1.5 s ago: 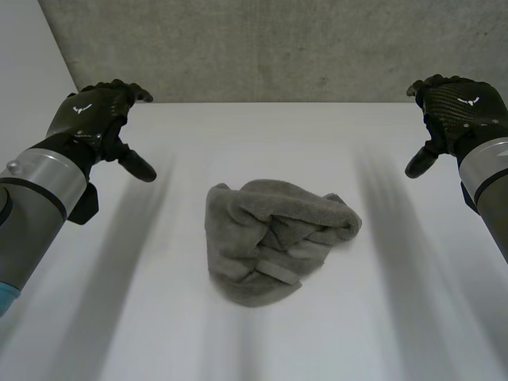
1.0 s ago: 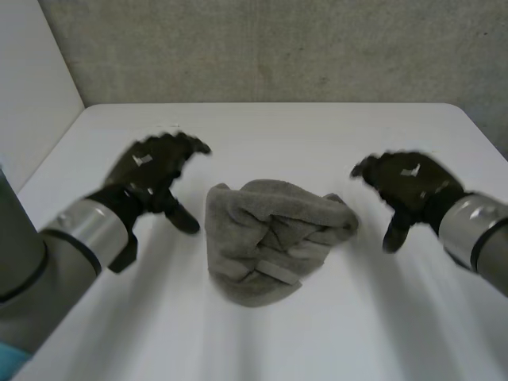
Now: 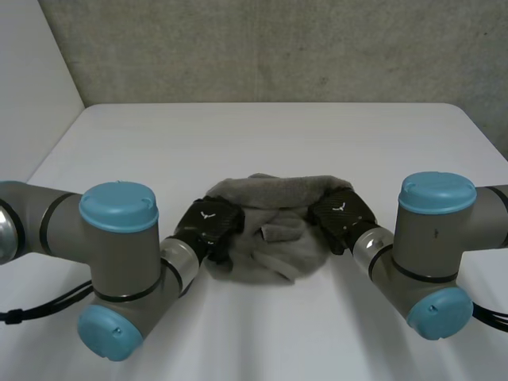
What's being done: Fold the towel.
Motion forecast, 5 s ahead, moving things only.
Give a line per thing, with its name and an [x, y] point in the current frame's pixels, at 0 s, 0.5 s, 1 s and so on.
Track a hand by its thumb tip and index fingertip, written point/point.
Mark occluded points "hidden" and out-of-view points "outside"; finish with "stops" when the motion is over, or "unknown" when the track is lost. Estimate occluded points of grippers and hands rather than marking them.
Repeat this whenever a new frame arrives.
grey towel: [274, 226] [272, 214] [269, 201] [268, 196] [268, 196] [275, 193] [277, 196] [274, 202] stops
left robot hand: [227, 267]/[239, 229] [198, 240]/[208, 194] [169, 214]/[177, 158] [166, 227]/[193, 170] [185, 237]/[214, 197] [164, 224]/[183, 196] [143, 235]/[167, 197] [143, 255]/[175, 208] [148, 251]/[173, 220] [147, 245]/[165, 223] [148, 237]/[165, 214]
right robot hand: [337, 251]/[313, 220] [361, 225]/[335, 180] [385, 200]/[356, 139] [354, 224]/[310, 165] [311, 239]/[271, 196] [358, 210]/[331, 170] [400, 206]/[375, 159] [405, 222]/[378, 171] stops

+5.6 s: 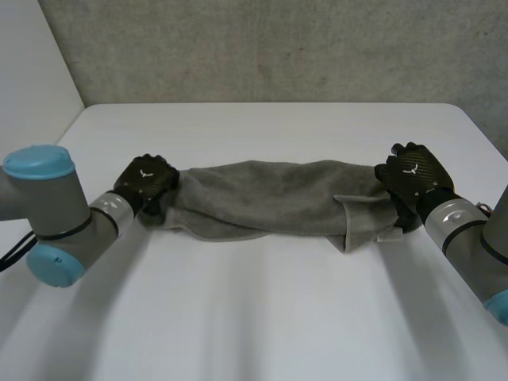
grey towel: [279, 201] [279, 201] [279, 201] [289, 202] [291, 206] [282, 210] [274, 214] [274, 214] [276, 214] [280, 219] [286, 221]
left robot hand: [157, 212]/[172, 191] [161, 235]/[184, 199] [161, 230]/[182, 208] [154, 207]/[170, 187] [149, 206]/[162, 186] [150, 226]/[164, 205] [152, 245]/[165, 225] [154, 247]/[168, 227] [150, 243]/[164, 223] [153, 248]/[167, 227] [154, 249]/[167, 229]
right robot hand: [405, 225]/[378, 175] [405, 227]/[377, 177] [403, 229]/[376, 179] [414, 211]/[390, 173] [410, 209]/[384, 176] [391, 227]/[360, 190] [373, 244]/[337, 203] [363, 241]/[336, 209] [418, 221]/[387, 184] [424, 241]/[389, 204] [425, 265]/[387, 227]

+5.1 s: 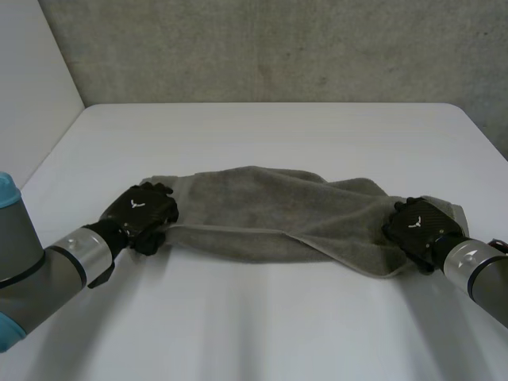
grey towel: [287, 221] [284, 220] [290, 208] [294, 158] [280, 128] [290, 159] [282, 123] [280, 106] [292, 164] [296, 194] [297, 209]
left robot hand: [154, 249]/[167, 229] [152, 246]/[166, 225] [149, 214]/[163, 194] [143, 137]/[154, 120] [138, 118]/[150, 102] [134, 141]/[146, 123] [117, 64]/[126, 47] [121, 58]/[131, 43] [131, 143]/[142, 122] [124, 177]/[137, 154] [138, 189]/[150, 169]
right robot hand: [425, 270]/[387, 232] [433, 268]/[399, 231] [428, 215]/[402, 182] [431, 122]/[409, 92] [447, 105]/[428, 70] [451, 131]/[431, 99] [451, 70]/[436, 47] [452, 52]/[438, 32] [458, 122]/[442, 95] [474, 149]/[458, 126] [465, 169]/[448, 146]

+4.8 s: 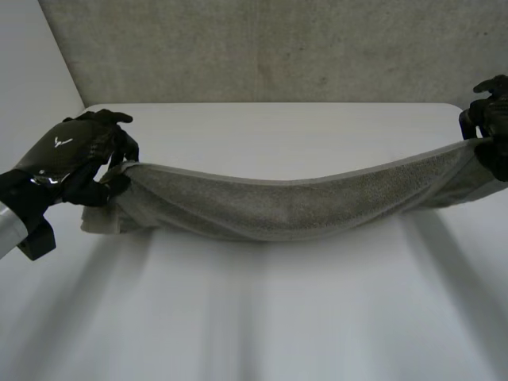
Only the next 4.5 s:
grey towel: [296, 200] [298, 221] [291, 214] [289, 216] [288, 218] [307, 220] [343, 224] [313, 227] [296, 228] [298, 229]
left robot hand: [119, 187]/[132, 164] [166, 193]/[176, 176] [171, 187]/[183, 170] [171, 204]/[187, 172] [171, 220]/[191, 175] [169, 228]/[192, 174] [165, 223]/[188, 168] [161, 215]/[184, 160] [189, 222]/[216, 167] [229, 240]/[264, 187]
right robot hand: [485, 157]/[469, 137] [436, 187]/[418, 161] [415, 186]/[399, 159] [424, 210]/[406, 181] [433, 235]/[413, 203] [461, 233]/[448, 201] [461, 193]/[452, 161] [303, 195]/[268, 152] [320, 246]/[286, 190] [384, 273]/[352, 204]

